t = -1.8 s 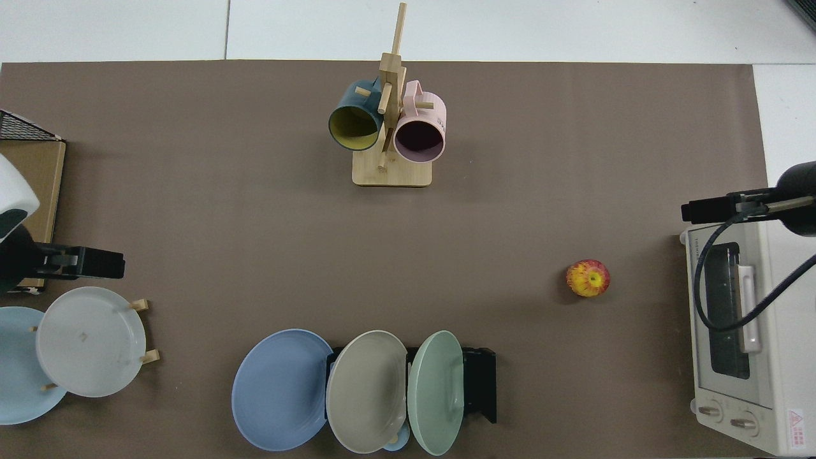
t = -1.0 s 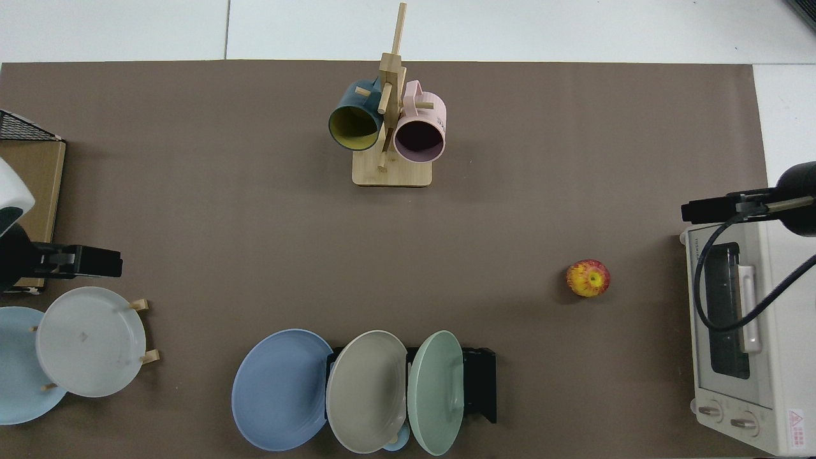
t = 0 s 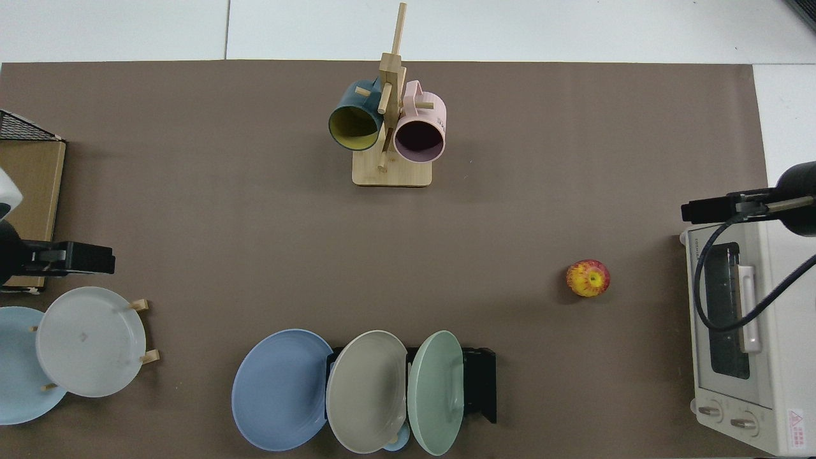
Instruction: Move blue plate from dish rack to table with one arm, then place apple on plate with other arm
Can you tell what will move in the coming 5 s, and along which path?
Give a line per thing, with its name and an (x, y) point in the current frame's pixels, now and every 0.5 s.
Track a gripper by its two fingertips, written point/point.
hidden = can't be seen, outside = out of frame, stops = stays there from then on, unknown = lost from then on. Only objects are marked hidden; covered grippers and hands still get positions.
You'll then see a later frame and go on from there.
blue plate: (282, 389) (282, 389) (282, 389) (282, 389) (282, 389) (283, 388) (283, 388) (285, 386) (283, 388) (274, 392) (258, 330)
red-yellow apple: (588, 278) (588, 278) (588, 278) (588, 278) (588, 278) (588, 278) (586, 278) (583, 276) (600, 257) (634, 234) (650, 232)
robot's left gripper: (108, 266)/(33, 268) (118, 267)/(41, 267) (199, 326)/(120, 332) (244, 372)/(178, 377) (252, 386)/(189, 391) (263, 393)/(204, 395) (261, 395)/(219, 394) (247, 391)/(236, 391) (246, 389)/(240, 389) (236, 407)/(230, 407) (205, 347)/(199, 348)
robot's right gripper: (751, 206)/(688, 213) (754, 206)/(691, 213) (708, 218)/(650, 227) (640, 245)/(590, 248) (621, 263)/(576, 264) (610, 273)/(567, 273) (598, 277)/(555, 277) (592, 279)/(559, 279) (609, 255)/(572, 254) (646, 233)/(606, 231) (665, 231)/(621, 230)

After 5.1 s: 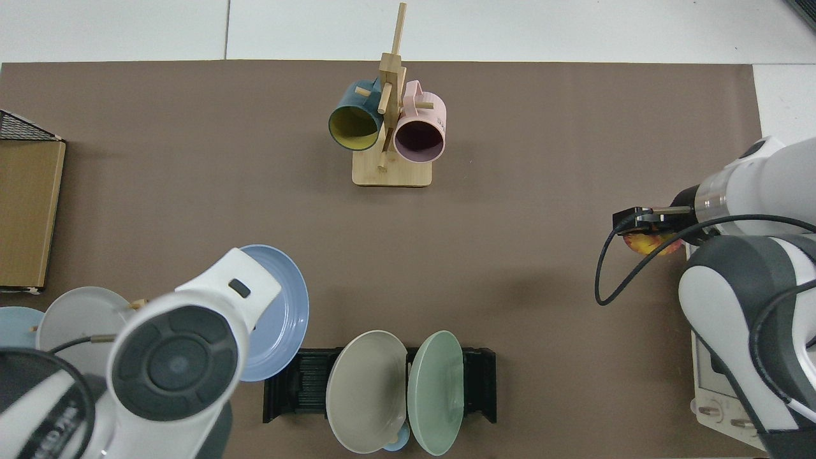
blue plate: (254, 312) (315, 277) (369, 258) (395, 262) (406, 256) stops
red-yellow apple: (653, 232) (650, 233) (649, 233) (649, 233) (646, 234) (626, 236) (575, 238) (491, 247) (438, 252) (404, 256) (392, 257)
robot's left gripper: (203, 320)/(197, 320) (272, 273)/(267, 274) (330, 266)/(326, 267) (362, 272)/(358, 273) (360, 262)/(357, 263) (355, 256)/(324, 261) (284, 250)/(227, 258) (151, 254)/(82, 256) (136, 253)/(63, 254) (117, 250)/(39, 251) (118, 250)/(39, 251)
robot's right gripper: (665, 231)/(621, 230) (663, 232)/(619, 230) (662, 232)/(618, 231) (662, 232)/(618, 231) (660, 232)/(617, 231) (640, 233)/(597, 234) (591, 234)/(548, 234) (508, 244)/(469, 240) (447, 250)/(413, 242) (416, 263)/(384, 252) (423, 262)/(381, 248)

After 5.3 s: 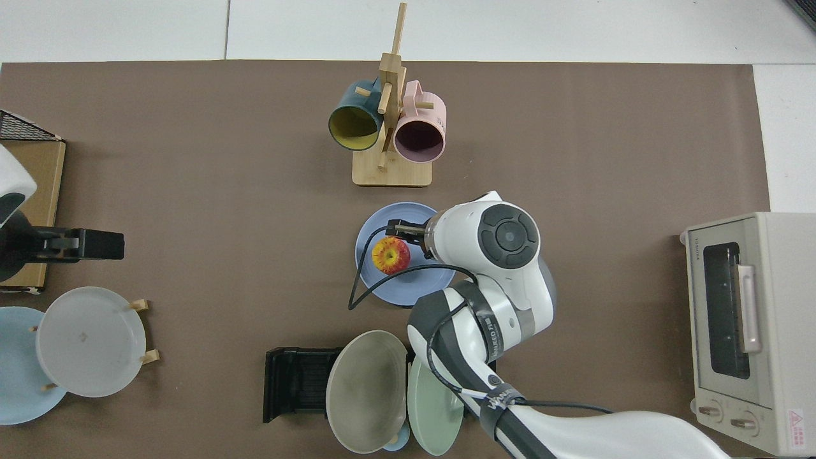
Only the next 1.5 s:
robot's right gripper: (447, 244)/(402, 232) (530, 205)/(481, 207) (616, 184)/(566, 189) (690, 207)/(633, 210)

